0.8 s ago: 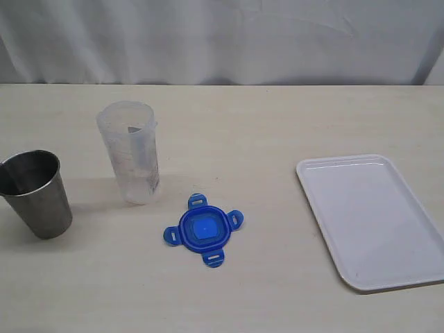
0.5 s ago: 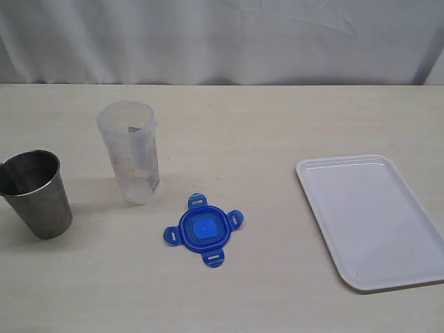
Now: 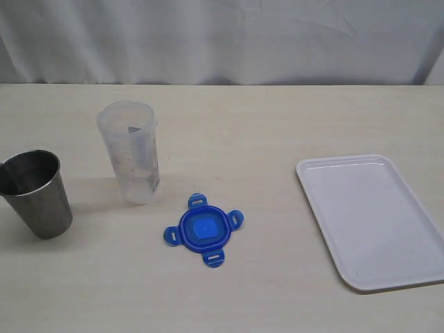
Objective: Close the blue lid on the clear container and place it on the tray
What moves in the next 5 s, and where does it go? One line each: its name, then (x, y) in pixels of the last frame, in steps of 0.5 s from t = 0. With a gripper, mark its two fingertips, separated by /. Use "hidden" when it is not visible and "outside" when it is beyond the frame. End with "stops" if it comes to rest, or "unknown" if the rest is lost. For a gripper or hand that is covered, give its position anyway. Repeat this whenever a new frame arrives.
stainless steel cup: (36, 194) (36, 194) (36, 194) (36, 194) (36, 194) (37, 192) (40, 190) (42, 189) (48, 187) (53, 179) (46, 151)
black robot gripper: outside outside outside outside (58, 220)/(2, 210) (70, 219)/(12, 201) (79, 202)/(27, 178) (83, 192)/(35, 168) (80, 192)/(42, 169) (85, 183)/(45, 162) (78, 157)/(38, 133)

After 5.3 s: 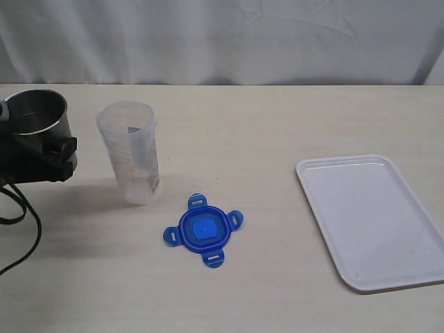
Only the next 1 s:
stainless steel cup: (41, 134) (49, 88) (76, 65)
black robot gripper: (74, 141)/(33, 116) (82, 96)/(40, 65) (107, 79)/(68, 45)

